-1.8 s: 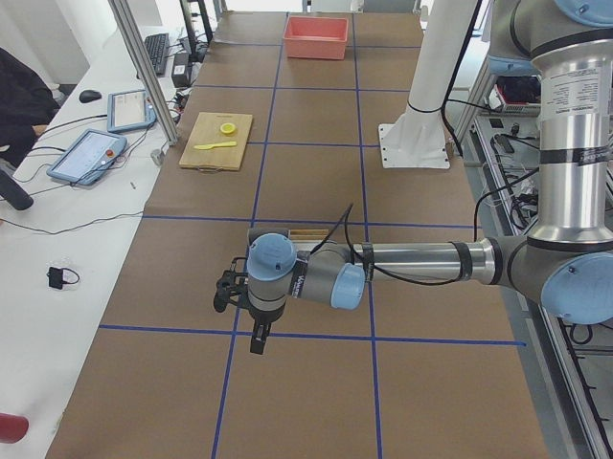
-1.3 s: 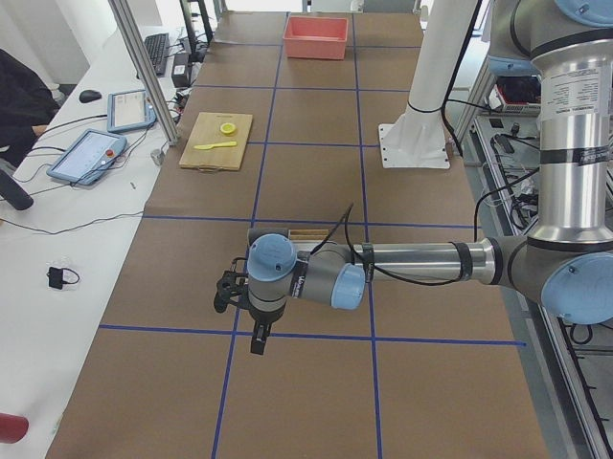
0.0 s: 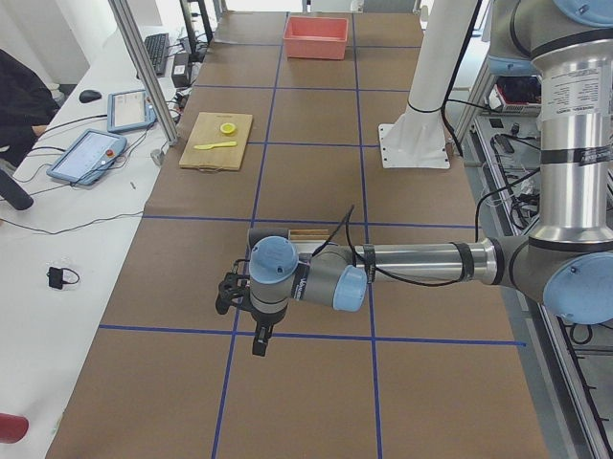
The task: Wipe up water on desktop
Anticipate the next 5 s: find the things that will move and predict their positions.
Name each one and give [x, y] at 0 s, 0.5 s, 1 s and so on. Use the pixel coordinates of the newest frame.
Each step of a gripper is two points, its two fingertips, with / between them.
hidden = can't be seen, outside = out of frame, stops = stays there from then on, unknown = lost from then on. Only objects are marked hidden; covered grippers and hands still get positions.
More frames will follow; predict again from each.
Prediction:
dark grey cloth: [267, 242] [267, 242] hidden hidden [267, 242] [267, 242] [267, 242] [266, 239] [265, 235] [264, 231] [250, 199]
left gripper: [259, 356]/[261, 348] [258, 351]/[260, 344] [254, 333]/[256, 326] [262, 301]/[263, 291] [274, 265]/[273, 254] [273, 258]/[273, 247] [272, 250]/[272, 240] [268, 246]/[268, 239] [263, 244]/[263, 238] [258, 241]/[259, 237] [242, 201]/[243, 198]

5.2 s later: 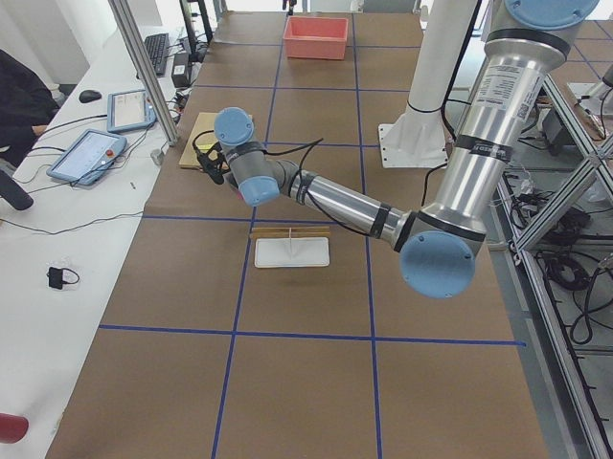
dark grey cloth: [243, 186] [257, 154] [271, 130] [286, 118] [293, 105] [296, 105] [299, 105] hidden hidden hidden hidden
left gripper: [235, 183]/[237, 180] [250, 149]/[252, 146] [265, 121]/[268, 119] [280, 109]/[283, 107] [288, 96]/[291, 94] [291, 95]/[294, 93] [294, 95]/[297, 93] [292, 99]/[297, 96] [286, 107]/[292, 103] [279, 117]/[288, 112] [273, 130]/[282, 125]
right gripper: [284, 10]/[291, 15] [281, 39]/[294, 44] [283, 64]/[300, 69] [295, 76]/[313, 81] [300, 78]/[317, 82] [301, 78]/[315, 81] [303, 77]/[312, 79] [302, 72]/[309, 74] [299, 62]/[305, 64] [299, 58]/[303, 60] [305, 68]/[310, 70]

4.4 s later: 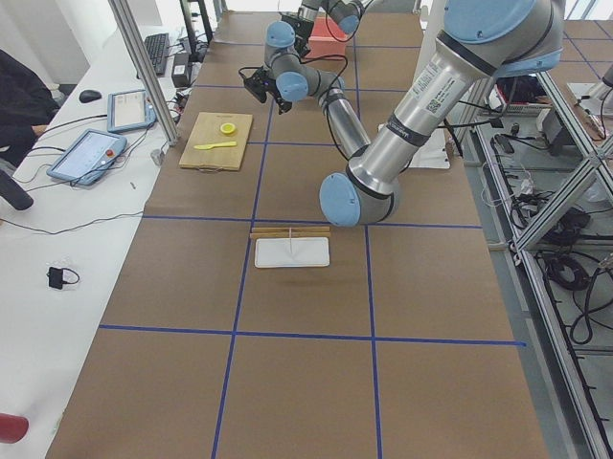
dark grey cloth: hidden hidden hidden [315, 95] [319, 96] [324, 96] hidden hidden hidden hidden [327, 102]
left gripper: [281, 114]/[289, 108] [275, 127]/[283, 122] [268, 140]/[278, 135] [263, 151]/[273, 146] [261, 153]/[270, 148] [258, 155]/[267, 150] stops
right gripper: [297, 55]/[302, 57] [303, 66]/[308, 67] [310, 76]/[315, 77] [315, 84]/[320, 85] [319, 88]/[323, 89] [323, 91]/[327, 92] [310, 92]/[315, 93] [296, 92]/[301, 93] [293, 93]/[298, 94] [308, 95]/[313, 96] [322, 98]/[327, 99]

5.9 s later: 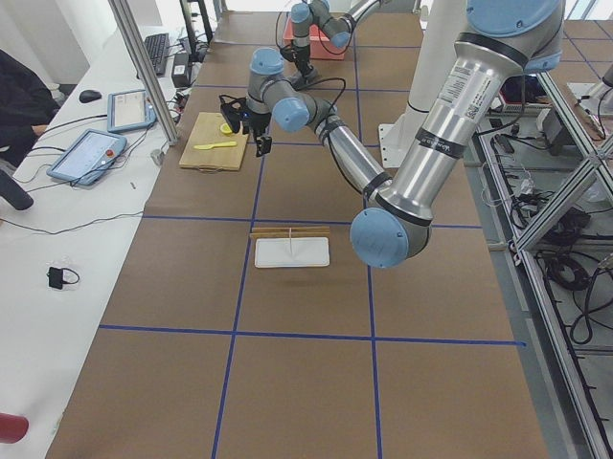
dark grey cloth: [304, 78] [298, 55] [292, 31] [294, 22] [305, 29] [316, 37] stops
left gripper: [258, 157]/[267, 152] [256, 171]/[265, 166] [254, 185]/[263, 179] [252, 214]/[259, 208] [249, 261]/[255, 254] [246, 308]/[250, 300] [258, 331]/[261, 323] [270, 352]/[272, 344] [273, 360]/[275, 352] stops
right gripper: [302, 71]/[306, 72] [296, 44]/[300, 45] [290, 17]/[294, 17] [286, 2]/[291, 3] outside outside outside outside outside outside outside

